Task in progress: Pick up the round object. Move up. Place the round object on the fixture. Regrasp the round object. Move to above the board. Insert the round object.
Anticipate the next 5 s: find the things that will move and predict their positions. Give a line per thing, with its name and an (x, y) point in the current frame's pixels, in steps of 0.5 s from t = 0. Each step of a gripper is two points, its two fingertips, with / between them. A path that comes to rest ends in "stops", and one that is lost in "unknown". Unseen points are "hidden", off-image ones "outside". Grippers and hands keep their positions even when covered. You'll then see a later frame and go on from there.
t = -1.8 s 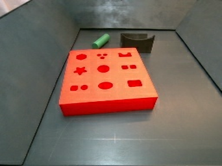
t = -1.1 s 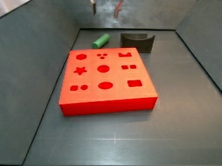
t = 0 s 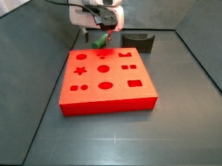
green cylinder: (101, 41) (101, 41) (101, 41) (98, 42) (97, 42) (98, 40) (98, 37) (98, 27) (97, 16) (97, 5) (99, 2)
gripper: (107, 47)/(89, 43) (105, 46)/(88, 43) (105, 49)/(88, 46) (100, 49)/(90, 47) (99, 48)/(91, 47) (99, 47)/(91, 46) (99, 44)/(92, 42) (99, 34)/(91, 33) (99, 24)/(90, 22) (98, 10)/(89, 9) (100, 4)/(90, 4)

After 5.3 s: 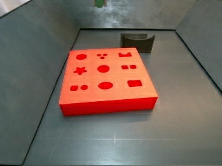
green cylinder: (100, 0) (109, 2) (117, 3) (129, 1) (139, 2) (139, 7) (137, 24) (137, 31) (137, 35) stops
gripper: (106, 7)/(96, 7) (115, 9)/(106, 9) (123, 11)/(113, 11) (137, 5)/(127, 6) (147, 5)/(136, 6) (147, 7)/(136, 8) (144, 28)/(135, 28) (144, 37)/(135, 37) (150, 38)/(129, 37) (154, 22)/(131, 22) (157, 8)/(133, 8)

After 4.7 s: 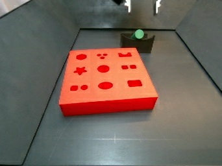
gripper: (155, 15)/(132, 15) (160, 2)/(134, 1) (159, 2)/outside (158, 2)/outside (157, 0)/outside outside outside outside (151, 4)/(128, 4) (148, 20)/(127, 20) (146, 33)/(126, 33)

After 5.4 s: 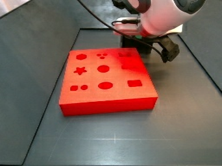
green cylinder: (137, 36) (138, 27) (140, 10) (139, 1) hidden hidden hidden hidden hidden (112, 6) (119, 19)
gripper: (142, 37)/(130, 37) (143, 27)/(134, 27) (146, 10)/(136, 9) outside outside outside outside outside outside outside (129, 15)/(112, 14)

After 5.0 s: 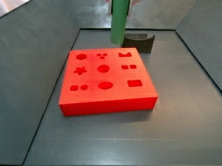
green cylinder: (119, 19) (113, 33) (110, 42) (107, 50) (106, 52) (106, 52) (106, 53) (106, 57) (106, 62) (107, 66) (108, 71)
red board with shaped holes: (106, 80) (106, 80) (106, 80) (106, 80) (106, 80) (106, 80) (107, 80) (108, 82) (109, 85) (110, 86) (111, 87)
gripper: (129, 15)/(112, 14) (122, 32)/(106, 31) (119, 41)/(104, 40) (114, 50)/(100, 49) (114, 51)/(100, 50) (114, 50)/(101, 49) (113, 51)/(99, 50) (109, 53)/(95, 52) (112, 59)/(98, 58) (117, 66)/(103, 65) (115, 70)/(102, 69)

